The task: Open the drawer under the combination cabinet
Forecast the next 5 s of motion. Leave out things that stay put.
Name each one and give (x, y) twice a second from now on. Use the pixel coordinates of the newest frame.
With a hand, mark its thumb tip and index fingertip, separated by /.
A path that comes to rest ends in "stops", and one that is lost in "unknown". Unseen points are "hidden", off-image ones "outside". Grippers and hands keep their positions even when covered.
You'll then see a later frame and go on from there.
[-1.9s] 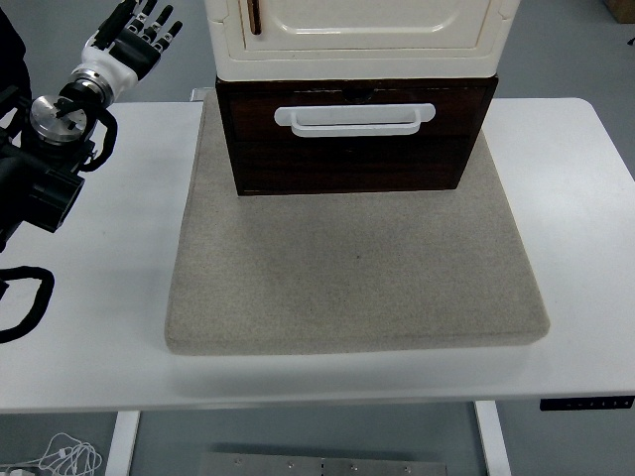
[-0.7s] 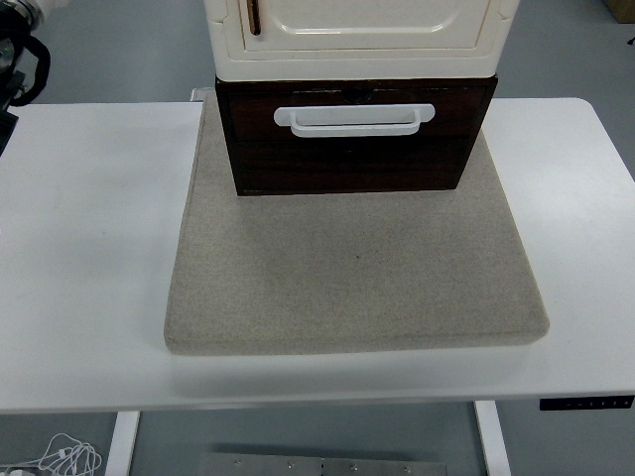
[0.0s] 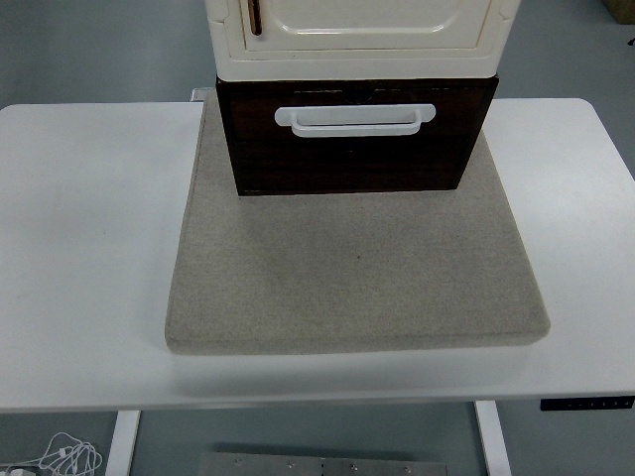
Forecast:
black and white robot hand: outside outside outside outside (328, 172)/(399, 104) (336, 165)/(395, 99) (338, 174)/(384, 111) (341, 178)/(380, 113) (342, 178)/(379, 115) (341, 184)/(377, 123) (340, 188)/(377, 127)

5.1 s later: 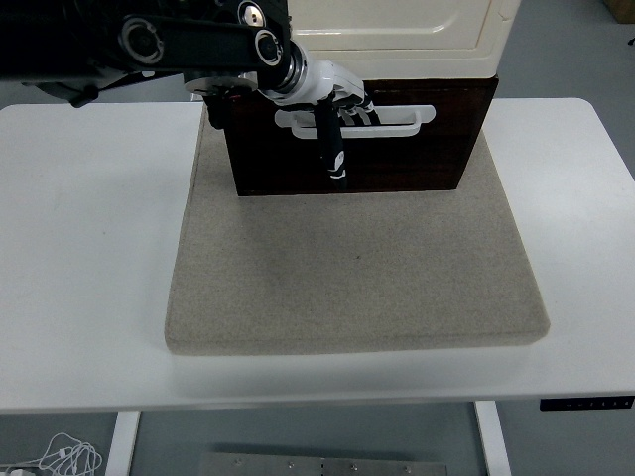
dark wooden drawer with white handle: (357, 115) (358, 119) (358, 122) (359, 126) (358, 130) (359, 135) (360, 141) (363, 146) (366, 150) (365, 147) (364, 143)
black and white robot hand: (340, 188)/(377, 127) (348, 193)/(386, 132) (350, 197)/(389, 135) (352, 203)/(395, 142) (346, 210)/(395, 154) (344, 219)/(397, 165) (342, 229)/(399, 179) (344, 240)/(405, 192) (346, 246)/(410, 197) (348, 240)/(411, 190) (348, 237)/(410, 185)

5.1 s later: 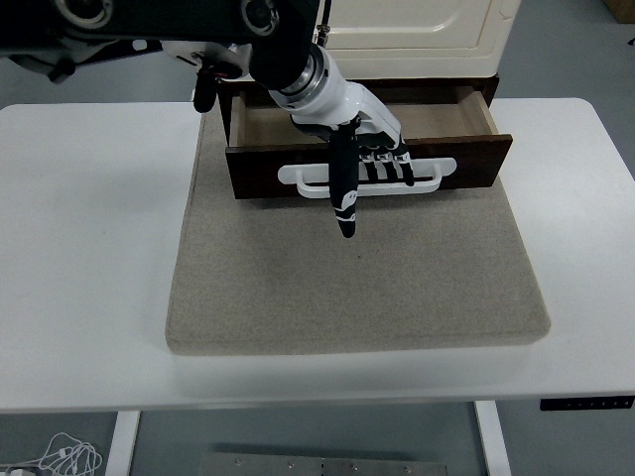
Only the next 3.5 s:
black and white robot hand: (348, 236)/(410, 184) (365, 228)/(433, 172) (387, 212)/(459, 152) outside outside outside outside (111, 0)/(140, 0)

